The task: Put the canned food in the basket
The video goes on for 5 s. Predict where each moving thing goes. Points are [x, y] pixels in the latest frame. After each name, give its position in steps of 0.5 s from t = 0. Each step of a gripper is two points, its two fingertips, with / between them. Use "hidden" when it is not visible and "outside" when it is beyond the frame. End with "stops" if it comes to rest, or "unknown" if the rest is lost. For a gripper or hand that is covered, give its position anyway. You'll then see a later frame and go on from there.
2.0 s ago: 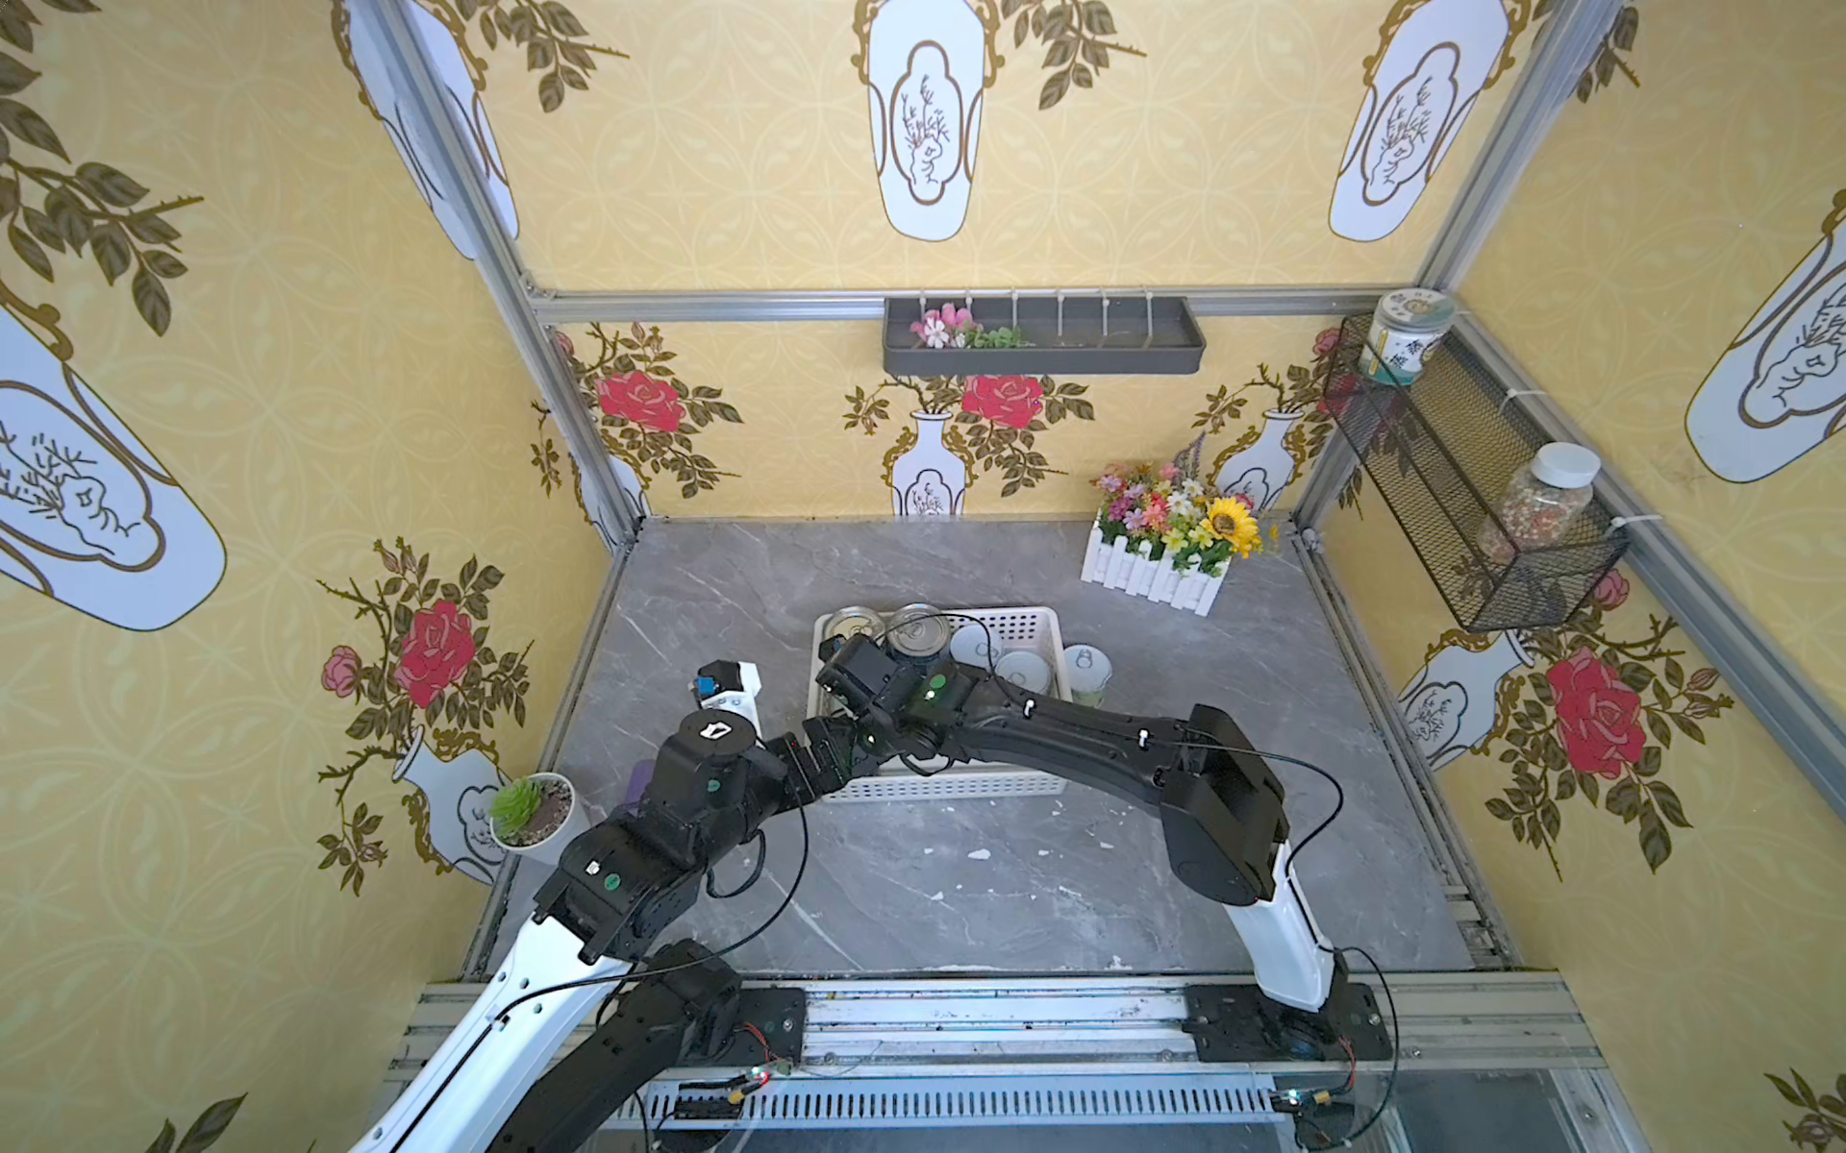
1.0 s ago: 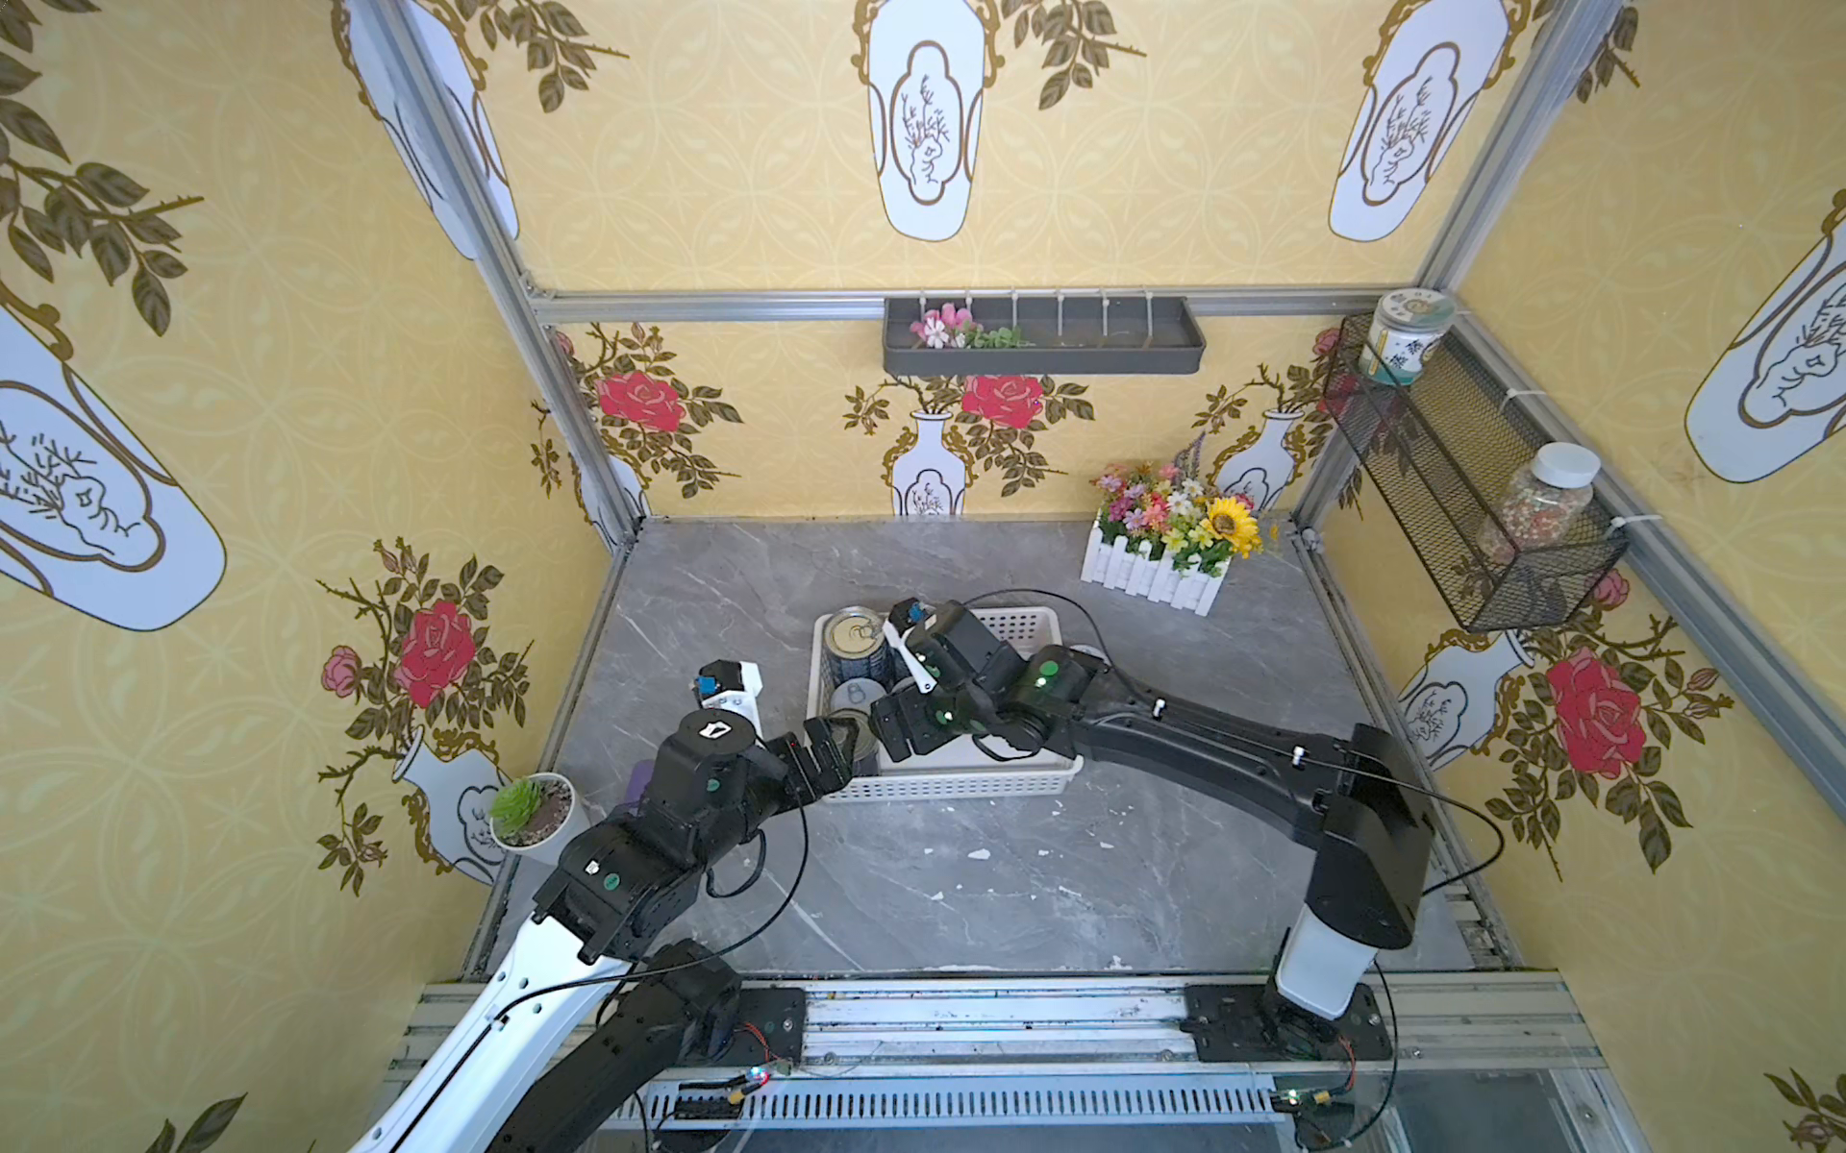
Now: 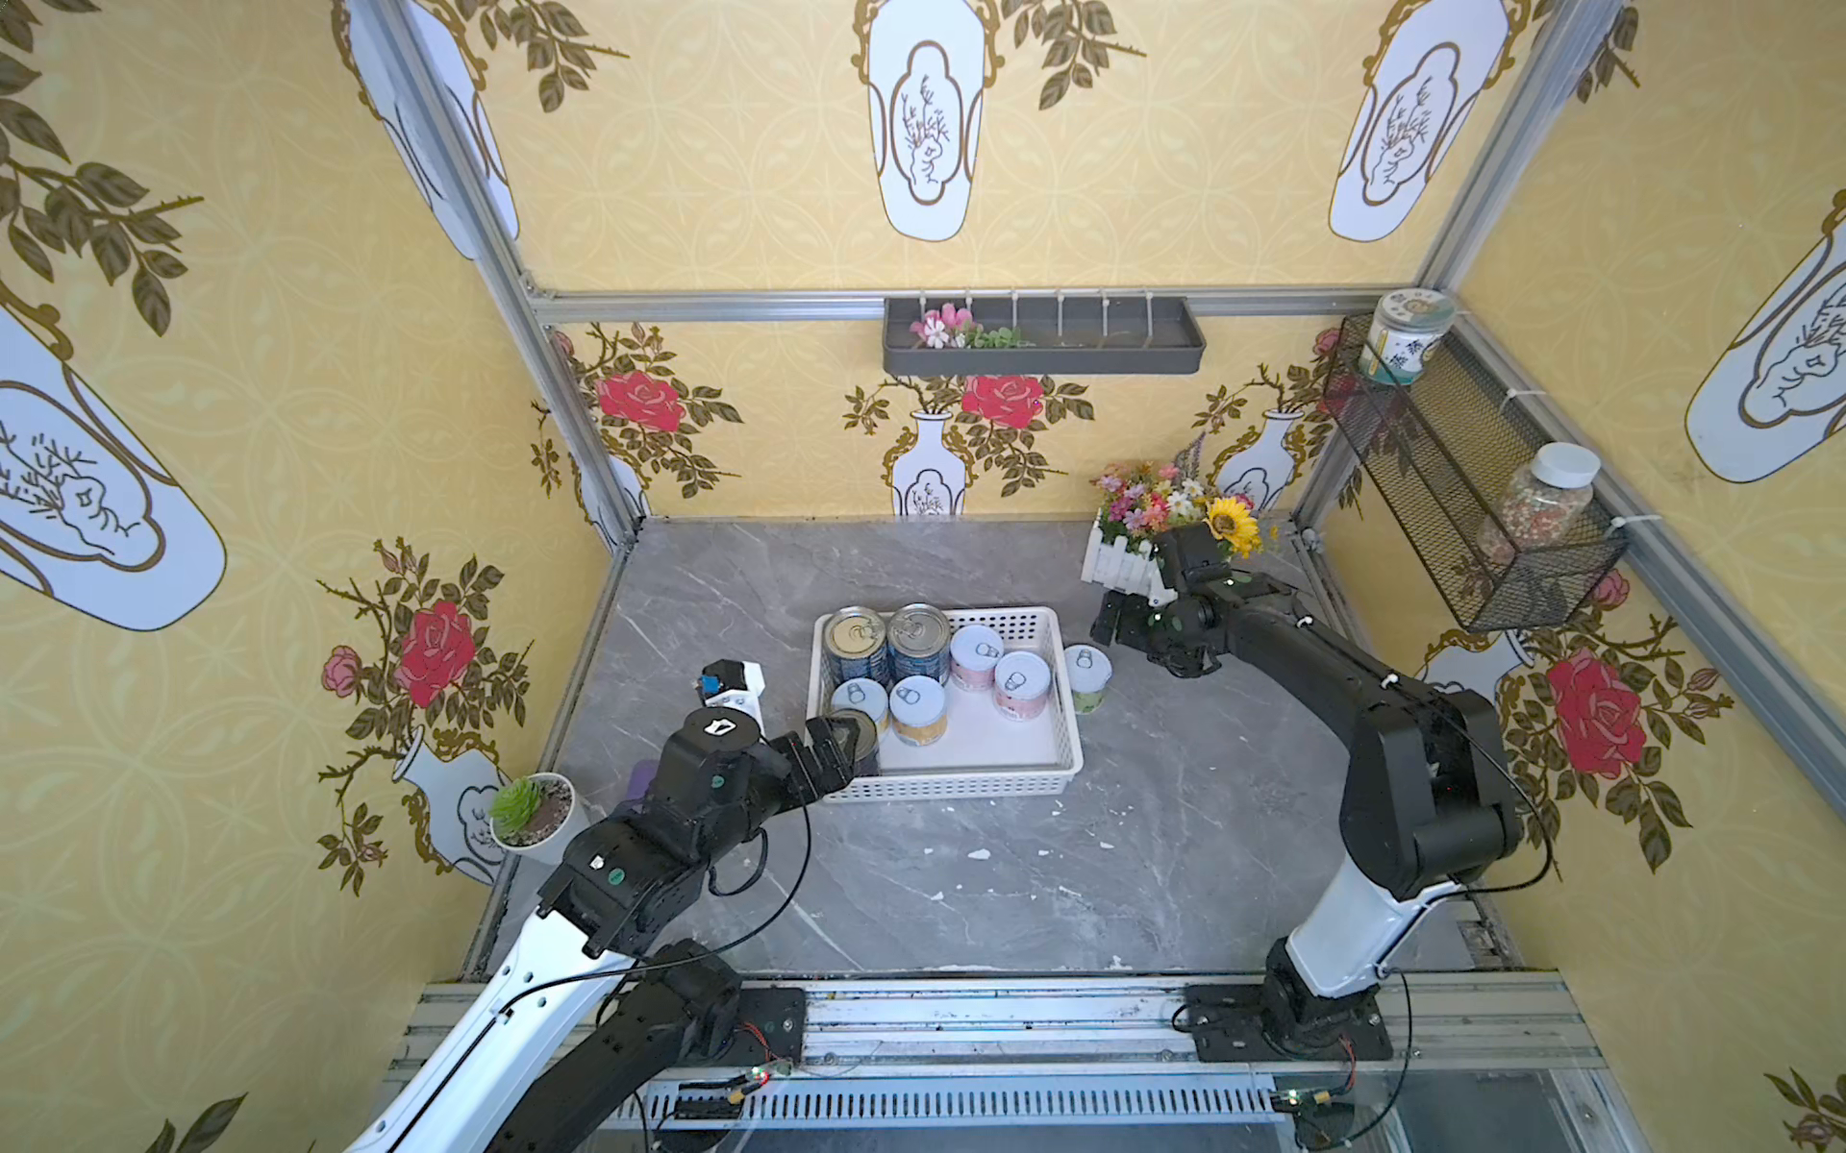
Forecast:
small green can: [1085, 675] [1085, 675] [1085, 677] [1064, 669] [1064, 669] [1058, 669] [1058, 669] [1058, 669] [1058, 667] [1053, 656] [1028, 662]
white plastic basket: [940, 700] [940, 700] [940, 700] [920, 703] [920, 703] [897, 706] stops
small pink can: [1021, 683] [1021, 683] [1021, 683] [1001, 686] [1001, 686] [984, 689] stops
small yellow can: [917, 709] [917, 709] [917, 709] [897, 712] [897, 712] [877, 712] stops
small silver-lidded can: [859, 706] [859, 706] [859, 706] [839, 709] [839, 709] [819, 709] stops
large dark can: [848, 744] [848, 744] [848, 744] [825, 747] [825, 747] [802, 747] stops
robot's right gripper: [1091, 632]/[1153, 654] [1066, 645]/[1125, 666] [1059, 651]/[1117, 667] [1043, 657]/[1102, 666] [1043, 659]/[1104, 667] [1025, 666]/[1086, 670] [1024, 650]/[1085, 652] [1033, 649]/[1084, 649] [1037, 646]/[1088, 646] [1032, 636]/[1086, 632] [1006, 647]/[1063, 638]

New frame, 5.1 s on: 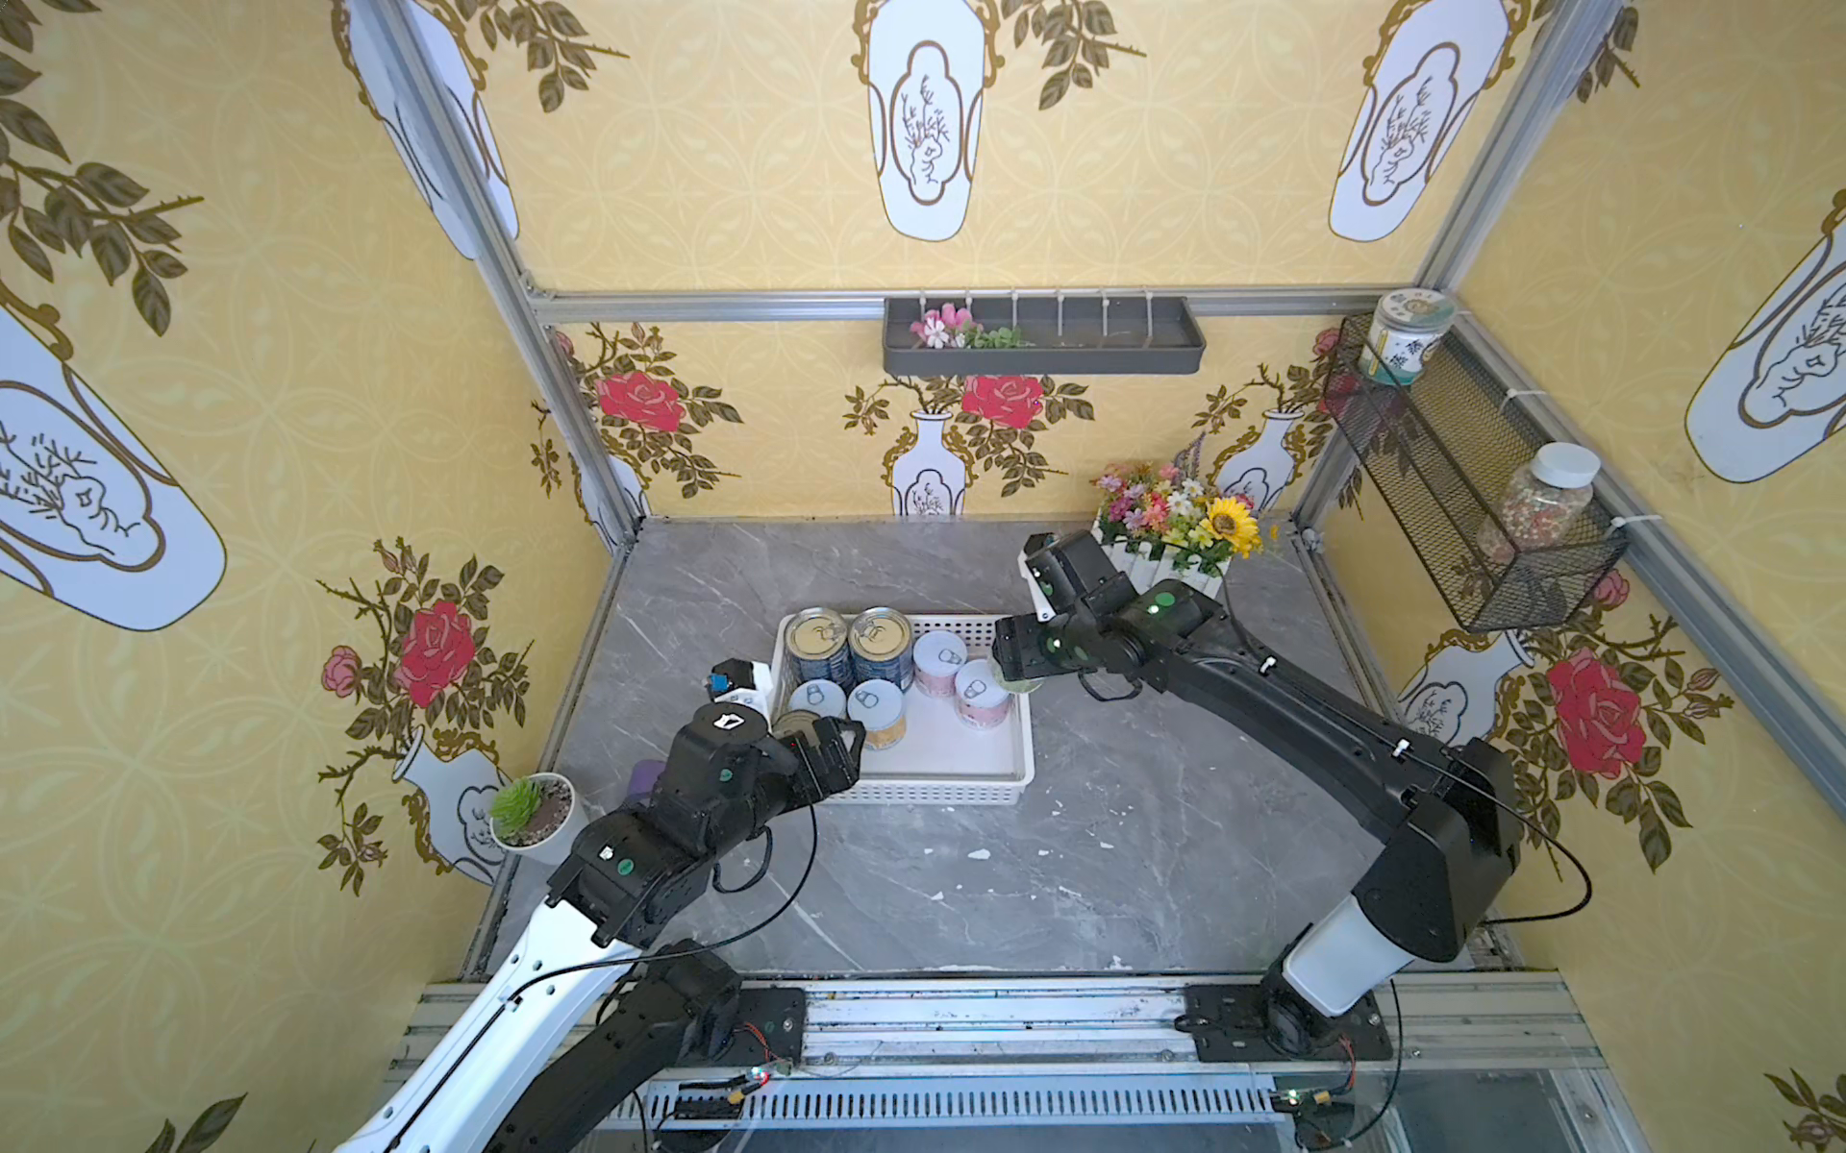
small green can: [1024, 663] [957, 706] [937, 721] stops
robot's left gripper: [794, 752]/[862, 729] [794, 752]/[863, 729] [794, 752]/[863, 729] [794, 752]/[862, 729] [794, 752]/[862, 729] [794, 752]/[862, 729] [793, 752]/[861, 729] [750, 749]/[816, 718] [728, 742]/[799, 721] [657, 733]/[736, 699] [661, 722]/[735, 695]
robot's right gripper: [995, 651]/[1052, 641] [926, 700]/[978, 682] [911, 716]/[963, 697] [906, 721]/[957, 702] [907, 723]/[957, 705] [902, 725]/[955, 705] [909, 711]/[974, 685] [1001, 652]/[1073, 633] [1139, 650]/[1220, 646] [1203, 666]/[1278, 679] [1227, 664]/[1302, 683]

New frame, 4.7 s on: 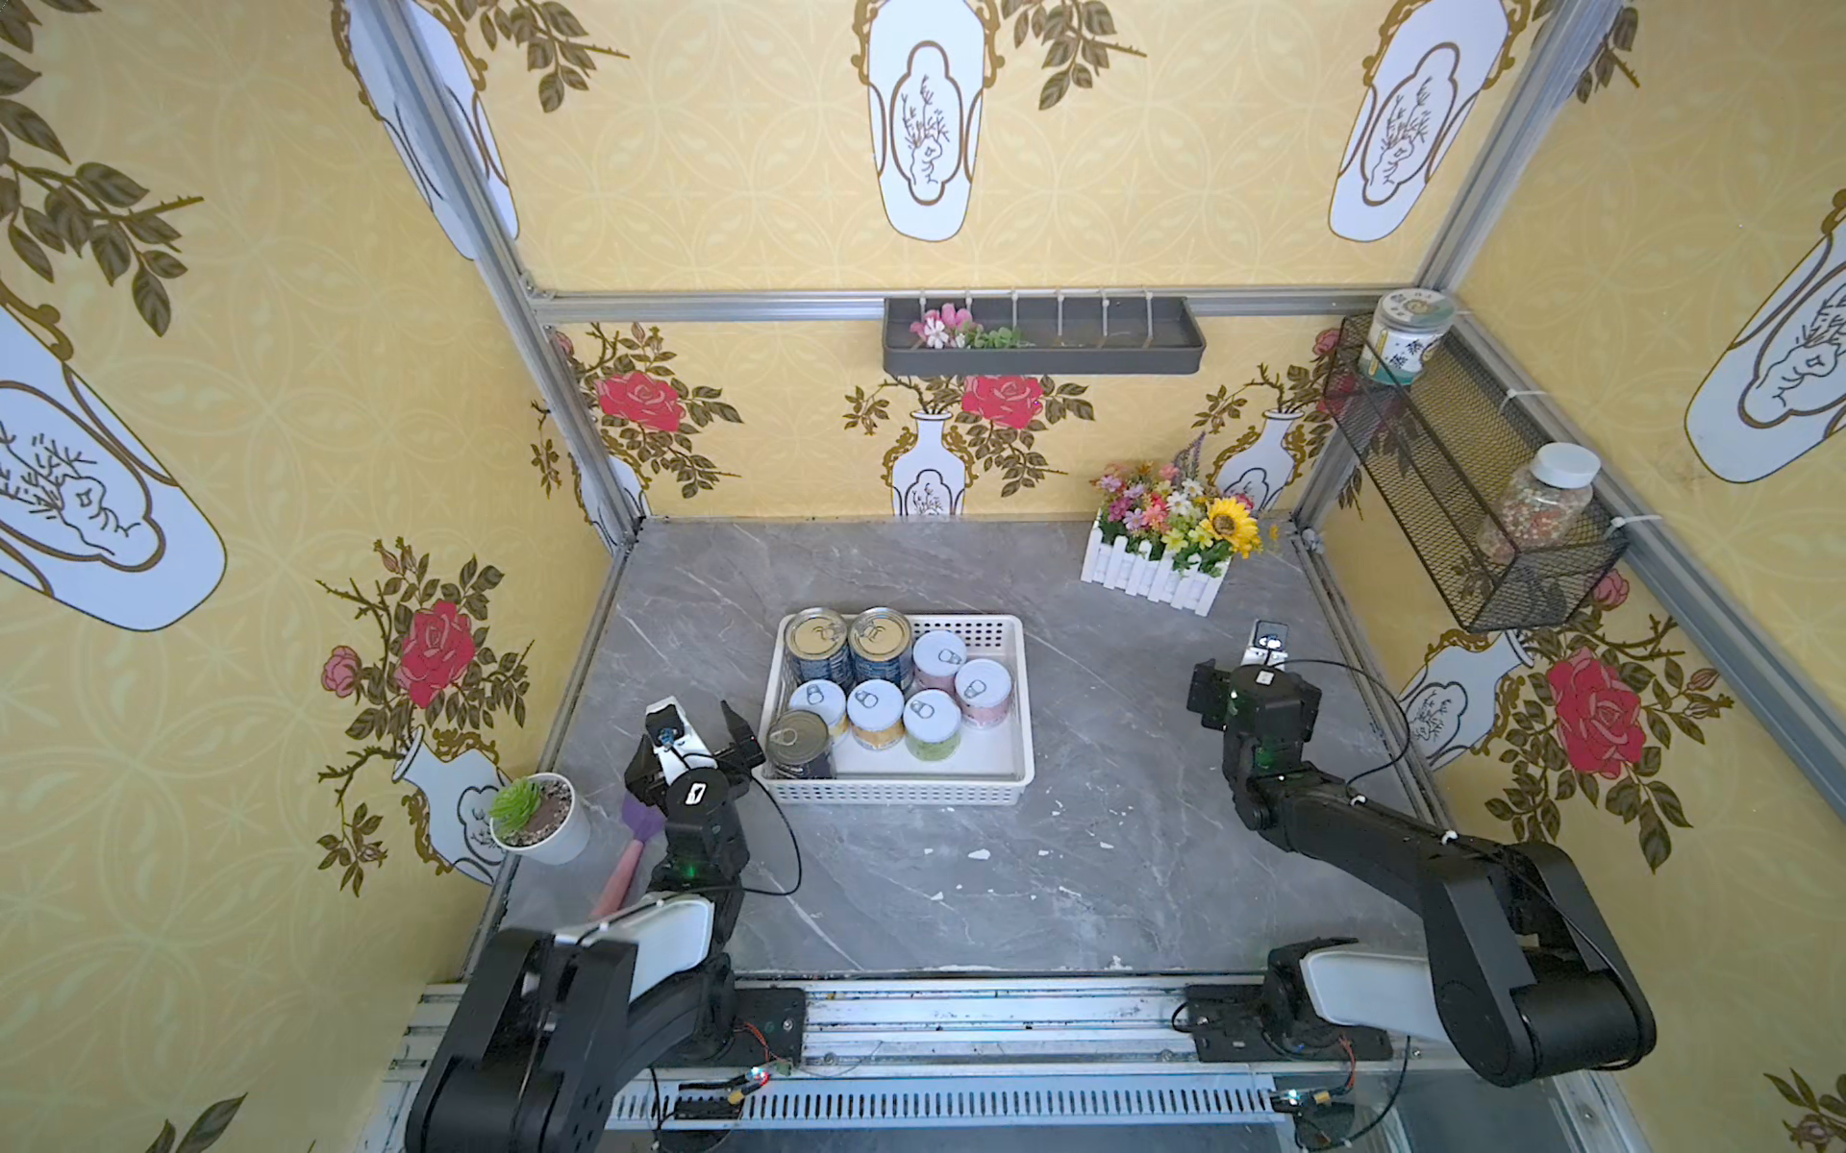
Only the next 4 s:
robot's left gripper: [648, 737]/[724, 705] [663, 718]/[737, 692] stops
robot's right gripper: [1215, 662]/[1290, 678] [1223, 688]/[1291, 709] [1220, 645]/[1293, 658] [1180, 706]/[1246, 708] stops

